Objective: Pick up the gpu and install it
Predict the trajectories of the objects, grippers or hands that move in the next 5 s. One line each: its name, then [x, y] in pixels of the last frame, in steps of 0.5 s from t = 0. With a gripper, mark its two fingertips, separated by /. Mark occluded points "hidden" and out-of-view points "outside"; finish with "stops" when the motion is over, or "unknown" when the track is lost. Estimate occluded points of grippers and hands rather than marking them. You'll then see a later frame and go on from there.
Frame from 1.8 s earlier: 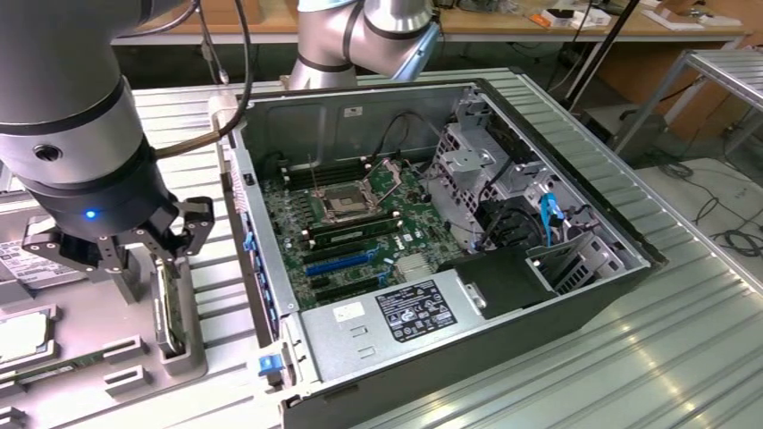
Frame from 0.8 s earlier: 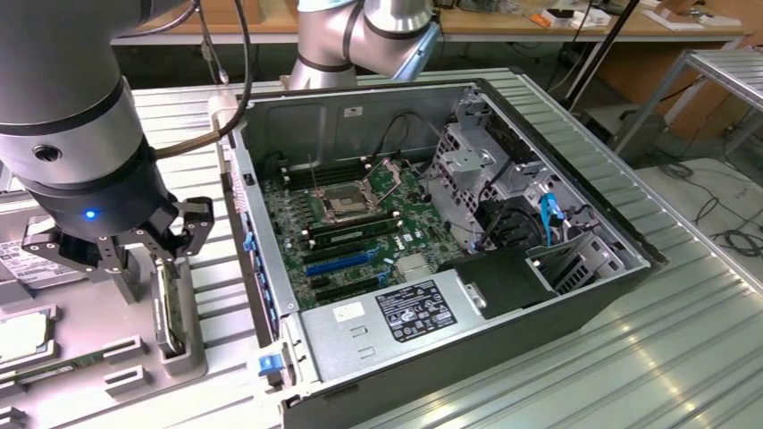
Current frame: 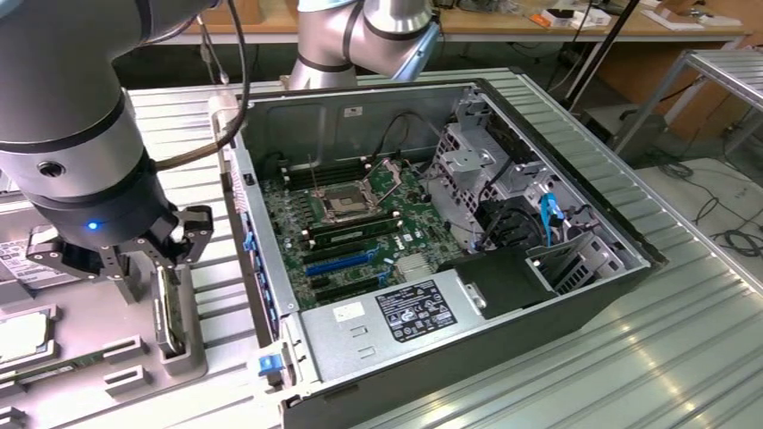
gripper: [175, 277]/[139, 283] [176, 279]/[140, 285] [176, 282]/[141, 288] [177, 282]/[141, 289] [178, 285]/[143, 292] [177, 290]/[143, 296] [176, 292]/[141, 299] [177, 295]/[143, 301] stops

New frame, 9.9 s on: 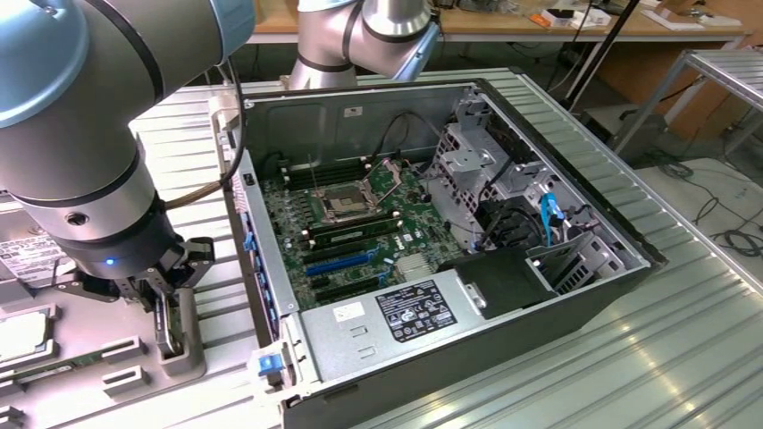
graphics card: [168, 307] [164, 305] [161, 303] [159, 299] [157, 296] [155, 292] [152, 289] [150, 285] [148, 281] [146, 277] [144, 273]
gripper: [174, 300]/[156, 303] [173, 297]/[155, 301] [170, 291]/[151, 295] [167, 286]/[148, 289] [165, 281]/[146, 284] [163, 276]/[143, 280] [161, 272]/[141, 275] [159, 267]/[139, 271] [156, 262]/[135, 265] [155, 258]/[134, 262] [153, 254]/[131, 257]

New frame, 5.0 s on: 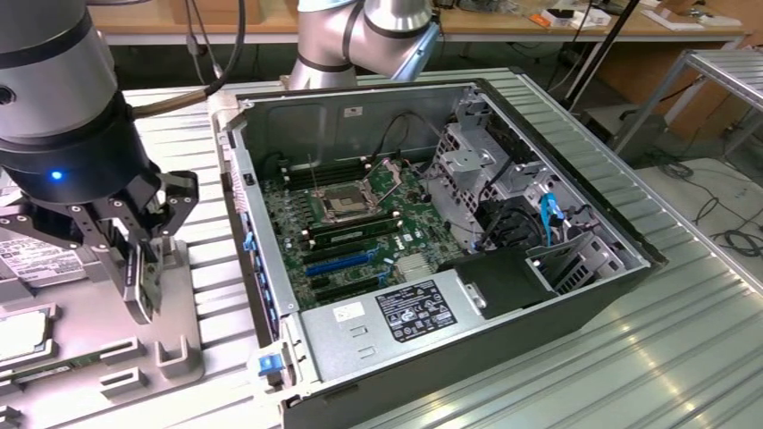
graphics card: [144, 273] [144, 271] [143, 270] [143, 270] [142, 267] [139, 262] [137, 258] [134, 253] [131, 248] [128, 243] [126, 238]
gripper: [153, 254]/[131, 257] [152, 252]/[130, 255] [151, 252]/[131, 255] [151, 252]/[131, 255] [150, 249]/[129, 252] [148, 244]/[126, 247] [146, 239]/[124, 243] [143, 233]/[120, 236] [141, 229]/[118, 232] [138, 223]/[115, 226] [135, 216]/[112, 219]

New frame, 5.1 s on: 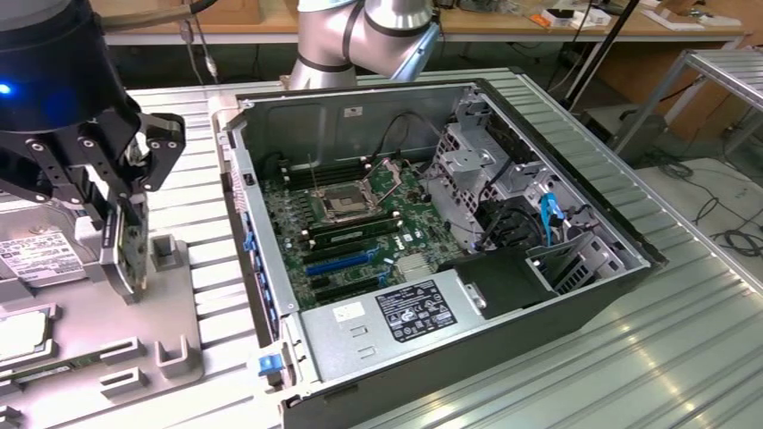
graphics card: [125, 237] [120, 228] [115, 219] [110, 210] [108, 206] [107, 204] [104, 199] [103, 197] stops
gripper: [134, 215]/[111, 218] [131, 206]/[106, 209] [125, 195]/[100, 197] [121, 185]/[95, 188] [118, 180]/[92, 183] [118, 180]/[92, 183] [116, 175]/[89, 178] [114, 174]/[87, 177] [112, 174]/[85, 177] [111, 174]/[84, 177] [108, 168]/[80, 170]

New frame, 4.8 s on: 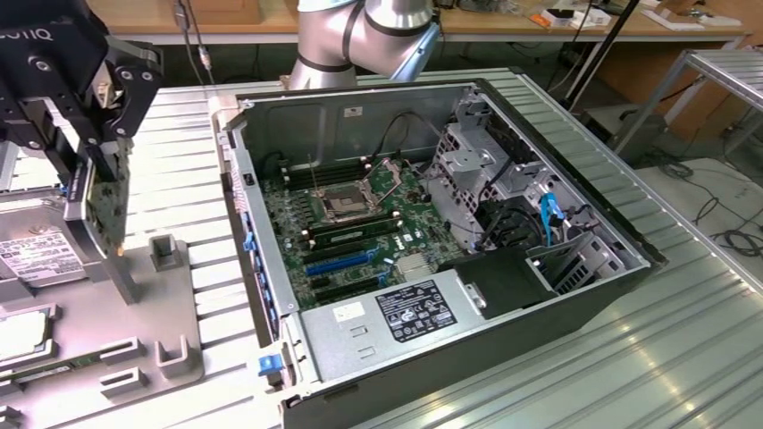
graphics card: [98, 193] [101, 192] [104, 191] [107, 190] [109, 189] [112, 189] [115, 189] [117, 188] stops
gripper: [109, 171]/[82, 174] [107, 166]/[79, 169] [112, 166]/[84, 168] [118, 165]/[90, 167] [120, 165]/[93, 167] [122, 164]/[95, 167] [124, 164]/[97, 166] [128, 164]/[101, 166] [131, 163]/[104, 166] stops

